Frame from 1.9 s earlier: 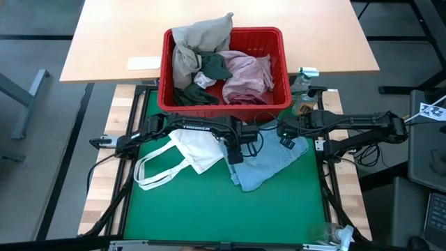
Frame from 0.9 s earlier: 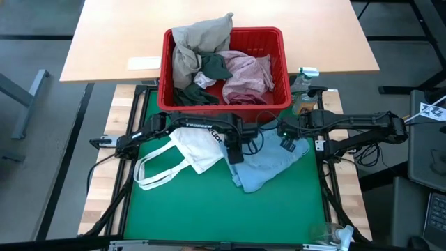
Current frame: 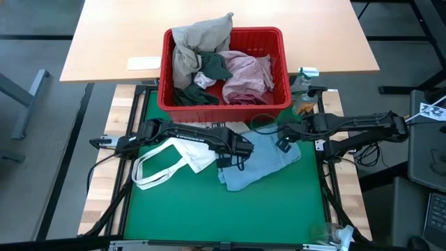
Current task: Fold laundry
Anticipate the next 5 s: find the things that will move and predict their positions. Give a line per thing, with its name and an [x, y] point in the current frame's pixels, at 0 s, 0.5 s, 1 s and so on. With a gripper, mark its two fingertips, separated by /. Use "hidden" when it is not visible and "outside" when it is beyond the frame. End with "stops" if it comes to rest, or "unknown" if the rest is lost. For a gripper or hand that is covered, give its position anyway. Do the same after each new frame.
folded blue denim shorts: [258, 158] [255, 150] [257, 148] [257, 148] [257, 148] [257, 148] [256, 148] [256, 148] [258, 152] [256, 159] [255, 166]
robot's left gripper: [221, 143]/[221, 143] [220, 131]/[220, 131] [223, 129]/[223, 130] [223, 128]/[224, 131] [224, 133]/[225, 136] [228, 145]/[228, 148] [240, 158]/[241, 161] [240, 160]/[240, 163] [240, 175]/[240, 178] [246, 187]/[246, 190] [252, 185]/[252, 189]
robot's right gripper: [285, 130]/[286, 129] [287, 124]/[288, 123] [287, 121]/[288, 121] [287, 122]/[287, 121] [285, 124]/[290, 119] [294, 125]/[298, 120] [289, 131]/[293, 126] [276, 131]/[281, 127] [280, 151]/[284, 147] [274, 150]/[276, 145] [267, 142]/[269, 137]

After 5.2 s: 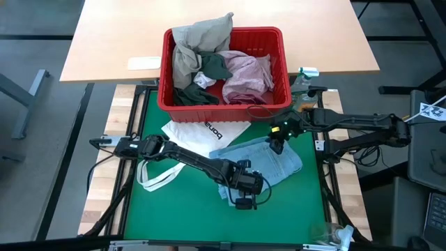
dark green shirt: [203, 81] [203, 81] [203, 81] [203, 81] [203, 81] [203, 81] [203, 81] [203, 81] [206, 80] [211, 77] [216, 75]
small white cloth: [204, 80] [204, 80] [204, 80] [204, 80] [204, 80] [204, 80] [204, 80] [204, 80] [208, 83] [214, 87] [220, 91]
robot's left gripper: [252, 186]/[252, 189] [253, 183]/[253, 187] [256, 178]/[256, 182] [258, 166]/[259, 172] [249, 147]/[251, 153] [232, 85]/[235, 91] [211, 54]/[215, 58] [210, 59]/[214, 62] [210, 68]/[214, 71] [219, 68]/[219, 68] [233, 53]/[233, 53]
robot's right gripper: [266, 141]/[268, 136] [266, 141]/[268, 136] [266, 141]/[268, 136] [266, 141]/[268, 136] [266, 140]/[267, 134] [269, 131]/[270, 125] stops

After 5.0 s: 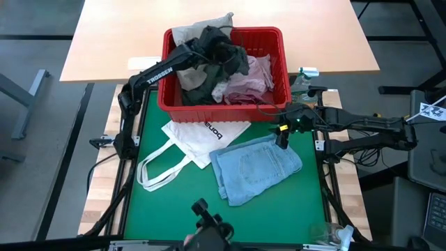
dark green shirt: [216, 75] [229, 78] [238, 84] [245, 89] [247, 91] [246, 94] [242, 92] [239, 89] [244, 93] [255, 126] [252, 171]
robot's left gripper: [233, 53]/[233, 53] [242, 56]/[242, 57] [251, 72]/[251, 72] [255, 80]/[255, 80] [256, 84]/[256, 84] [255, 86]/[255, 86] [252, 88]/[252, 88] [230, 70]/[230, 70] [215, 74]/[215, 74] [204, 107]/[204, 107] [186, 145]/[186, 145]
robot's right gripper: [268, 130]/[270, 124] [268, 119]/[270, 113] [272, 103]/[276, 97] [269, 106]/[272, 100] [260, 110]/[263, 104] [254, 117]/[256, 111] [253, 111]/[254, 107] [262, 107]/[262, 106] [289, 110]/[288, 110] [313, 136]/[313, 136] [331, 172]/[331, 172]

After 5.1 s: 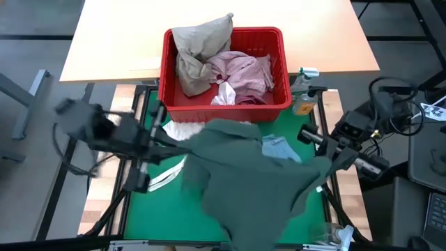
dark green shirt: [251, 180] [243, 171] [244, 163] [245, 162] [245, 166] [245, 169] stops
robot's left gripper: [194, 150]/[194, 150] [229, 129]/[229, 129] [229, 113]/[229, 113] [229, 108]/[230, 111] [234, 118]/[236, 123] [223, 125]/[225, 131] [213, 183]/[212, 190] [215, 217]/[213, 223] [209, 218]/[208, 223] [208, 216]/[207, 221] [206, 213]/[205, 218]
robot's right gripper: [327, 178]/[326, 177] [288, 157]/[288, 156] [296, 116]/[296, 115] [293, 119]/[293, 119] [293, 120]/[293, 119] [292, 125]/[292, 124] [292, 131]/[292, 131] [292, 136]/[292, 135] stops

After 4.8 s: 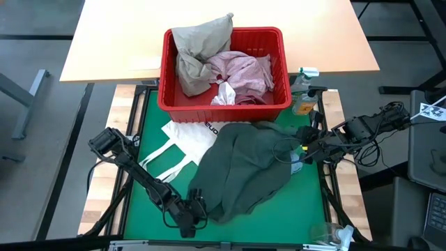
robot's left gripper: [207, 215]/[206, 220] [206, 212]/[205, 218] [212, 217]/[211, 224] [208, 214]/[206, 221] [210, 210]/[210, 211] [210, 212]/[210, 212] [210, 212]/[210, 213] [210, 212]/[210, 213] [210, 212]/[210, 213] [209, 214]/[209, 214] [202, 229]/[202, 229]
robot's right gripper: [292, 136]/[292, 135] [292, 137]/[292, 134] [291, 143]/[292, 135] [289, 149]/[290, 141] [282, 178]/[281, 170] [290, 181]/[288, 174] [292, 178]/[291, 171] [293, 182]/[290, 176] [289, 182]/[286, 176] [287, 179]/[287, 178] [304, 187]/[304, 187]

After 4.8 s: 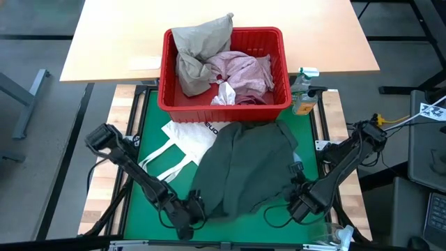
dark green shirt: [245, 169] [250, 180] [251, 184] [248, 185] stops
robot's left gripper: [206, 222]/[205, 222] [198, 232]/[198, 232] [195, 215]/[195, 215] [183, 199]/[183, 199] [184, 198]/[186, 203] [186, 201]/[188, 206] [188, 202]/[190, 207] [198, 205]/[200, 210] [209, 179]/[212, 183] [208, 156]/[210, 160] [207, 164]/[209, 167]
robot's right gripper: [294, 181]/[294, 181] [317, 195]/[317, 195] [333, 204]/[333, 203] [330, 202]/[330, 202] [326, 200]/[326, 200] [325, 197]/[325, 197] [324, 193]/[324, 193] [324, 194]/[322, 185] [309, 181]/[307, 171] [291, 166]/[290, 156] [279, 165]/[278, 156]

